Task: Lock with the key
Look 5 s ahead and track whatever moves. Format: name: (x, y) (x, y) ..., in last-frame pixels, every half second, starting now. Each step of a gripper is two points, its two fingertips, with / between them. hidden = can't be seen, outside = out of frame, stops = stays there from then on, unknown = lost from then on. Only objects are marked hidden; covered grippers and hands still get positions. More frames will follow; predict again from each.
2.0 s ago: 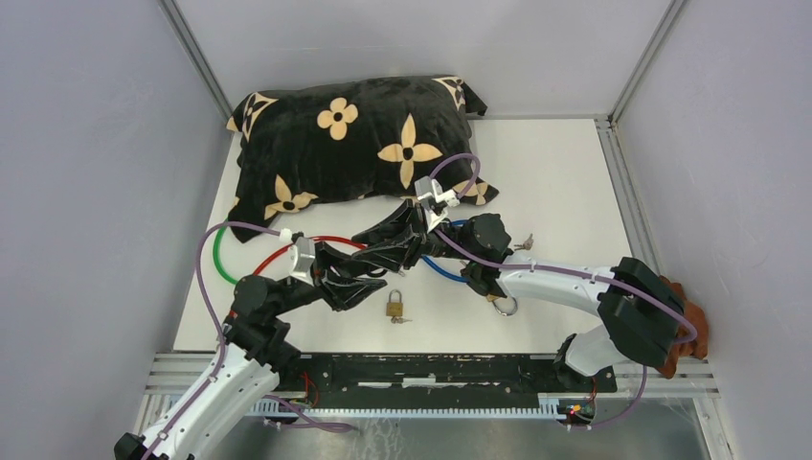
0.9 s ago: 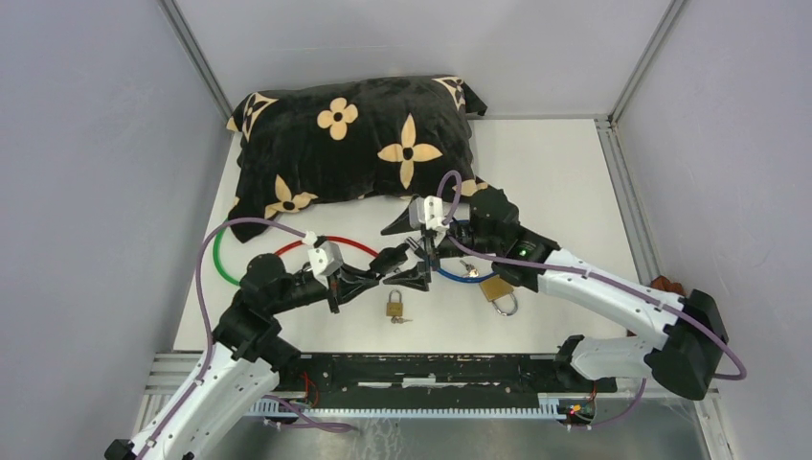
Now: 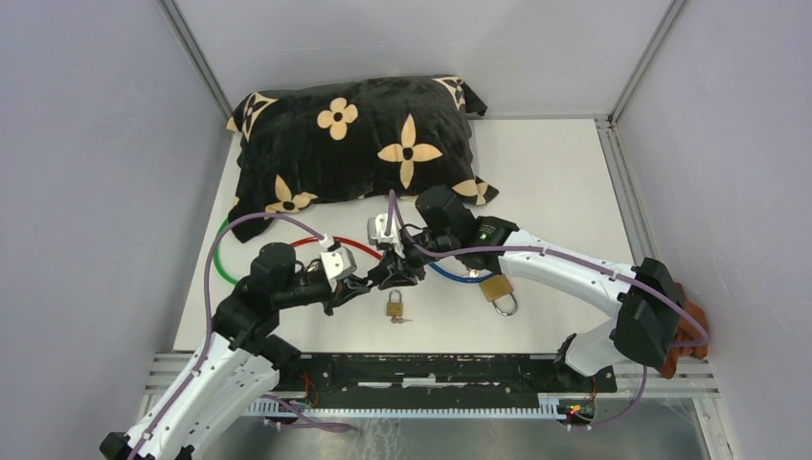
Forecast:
black padlock: (379, 273) (397, 258) (423, 245) (427, 240) (424, 235) (418, 233) (411, 231) stops
robot's left gripper: (370, 287)/(370, 287) (365, 259)/(380, 293) (337, 246)/(364, 263) (332, 251)/(353, 252) (329, 235)/(350, 236) (360, 234)/(371, 261) (391, 226)/(396, 247) (401, 239)/(401, 241) (400, 236)/(400, 236) stops
robot's right gripper: (379, 283)/(378, 271) (390, 274)/(390, 261) (426, 252)/(432, 245) (434, 249)/(441, 242) (429, 242)/(434, 235) (419, 234)/(419, 224) (414, 238)/(413, 227) (413, 243)/(412, 231) (410, 242)/(409, 231) stops

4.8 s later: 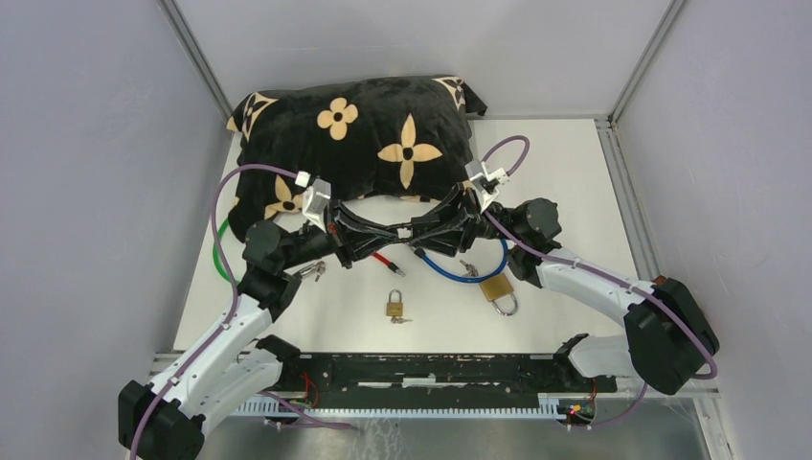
black padlock: (409, 231) (405, 227) (401, 224) (400, 220) (399, 218) (394, 216) (391, 214) (390, 216) (393, 220) stops
robot's left gripper: (398, 233)/(398, 233) (398, 234)/(398, 234) (397, 225)/(397, 225) (396, 218)/(396, 218) (397, 220)/(397, 220) (393, 222)/(393, 222) (388, 216)/(388, 216) (395, 222)/(395, 222) (393, 227)/(393, 227) stops
robot's right gripper: (409, 240)/(407, 227) (400, 240)/(399, 229) (396, 234)/(393, 222) (392, 225)/(392, 213) (393, 226)/(392, 213) (388, 228)/(386, 215) (384, 223)/(383, 210) (385, 231)/(384, 216) (386, 236)/(386, 221) (386, 235)/(388, 218) (391, 235)/(393, 217)

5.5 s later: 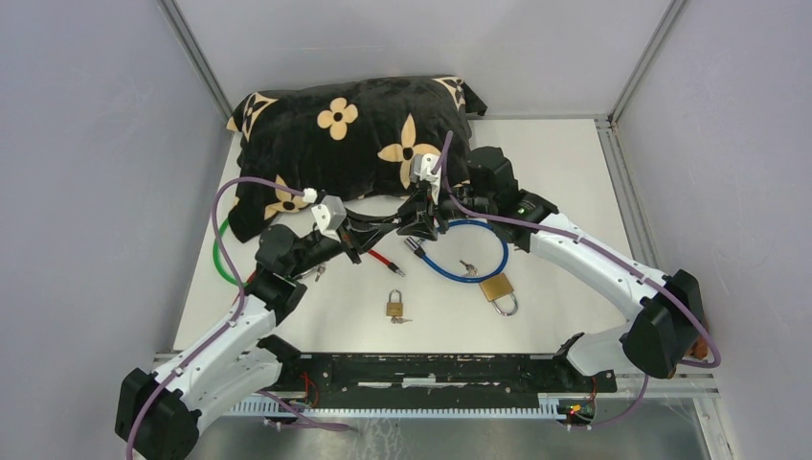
black padlock: (400, 220) (403, 219) (405, 221) (408, 225) (411, 240) (413, 265) (413, 275) (412, 272) (411, 264) (411, 251) (412, 241)
robot's left gripper: (401, 226)/(401, 226) (408, 225)/(408, 225) (407, 226)/(407, 226) (412, 224)/(412, 224) (412, 238)/(412, 238) (405, 273)/(405, 273) (405, 274)/(405, 274) (405, 270)/(405, 270) (400, 259)/(400, 259) (400, 242)/(400, 242) (400, 242)/(400, 242)
robot's right gripper: (393, 232)/(395, 213) (398, 230)/(399, 209) (401, 233)/(401, 212) (395, 234)/(396, 215) (402, 247)/(401, 231) (412, 278)/(403, 236) (415, 290)/(409, 257) (413, 288)/(408, 261) (426, 287)/(426, 252) (419, 258)/(420, 228) (411, 250)/(410, 236)

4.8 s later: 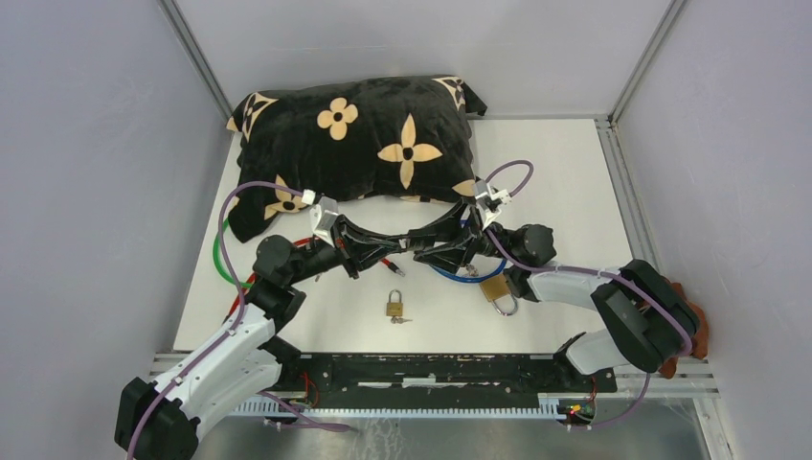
black padlock: (411, 241) (410, 241) (408, 241) (405, 238) (402, 234) (401, 228) (402, 222) (408, 229) (411, 238) (414, 246) (417, 244)
robot's left gripper: (400, 242)/(400, 242) (398, 244)/(398, 244) (398, 244)/(398, 244) (398, 241)/(398, 241) (398, 236)/(398, 236) (403, 237)/(403, 237) (403, 228)/(403, 228) (407, 238)/(407, 238) (403, 242)/(403, 242) (418, 253)/(418, 253) (406, 248)/(406, 248)
robot's right gripper: (414, 255)/(412, 233) (411, 251)/(409, 240) (408, 250)/(405, 239) (405, 247)/(402, 234) (401, 245)/(397, 231) (397, 242)/(395, 229) (396, 234)/(394, 220) (402, 246)/(403, 231) (397, 250)/(399, 232) (409, 263)/(408, 246) (411, 262)/(409, 219)

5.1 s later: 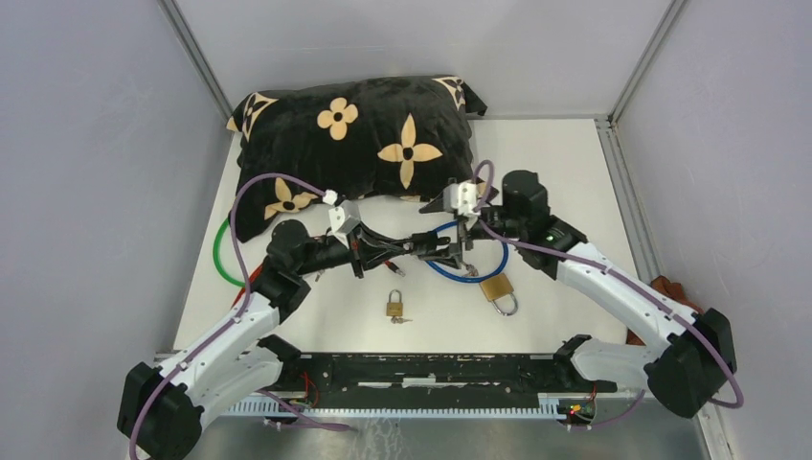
black padlock: (417, 244) (412, 240) (411, 242) (410, 240) (411, 234) (411, 226) (411, 216) (412, 209) (413, 205) (415, 213) (420, 234)
robot's left gripper: (404, 246)/(404, 246) (399, 244)/(399, 244) (399, 244)/(399, 244) (402, 245)/(402, 245) (408, 239)/(408, 239) (413, 231)/(413, 231) (413, 217)/(413, 217) (417, 214)/(417, 214) (422, 207)/(422, 207) (427, 214)/(427, 214) (423, 239)/(423, 239)
robot's right gripper: (419, 256)/(419, 213) (418, 250)/(417, 224) (411, 256)/(408, 233) (408, 247)/(407, 236) (405, 242)/(404, 230) (406, 235)/(404, 222) (403, 222)/(401, 207) (405, 221)/(403, 205) (406, 216)/(407, 195) (411, 224)/(413, 201) (412, 252)/(411, 230)

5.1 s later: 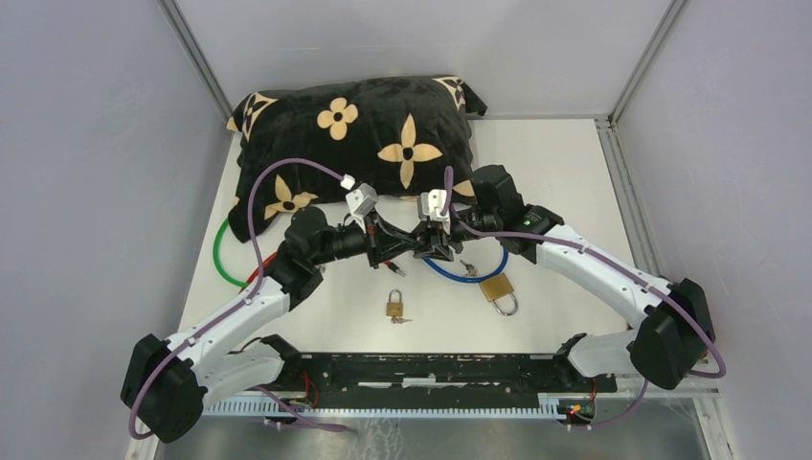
black padlock: (421, 240) (427, 246) (420, 243) (415, 242) (411, 238) (412, 236) (412, 236) (411, 229) (409, 224) stops
robot's left gripper: (420, 242)/(420, 242) (414, 248)/(414, 248) (407, 245)/(407, 245) (406, 244)/(406, 244) (395, 229)/(399, 249) (394, 231)/(397, 244) (401, 239)/(401, 239) (404, 234)/(404, 234) stops
robot's right gripper: (413, 256)/(411, 235) (431, 260)/(430, 218) (431, 261)/(431, 228) (418, 249)/(416, 237) (420, 241)/(420, 230) (422, 240)/(422, 229) (422, 242)/(421, 230) (417, 237)/(416, 224) (409, 226)/(409, 214) (405, 234)/(404, 223) (400, 232)/(400, 221)

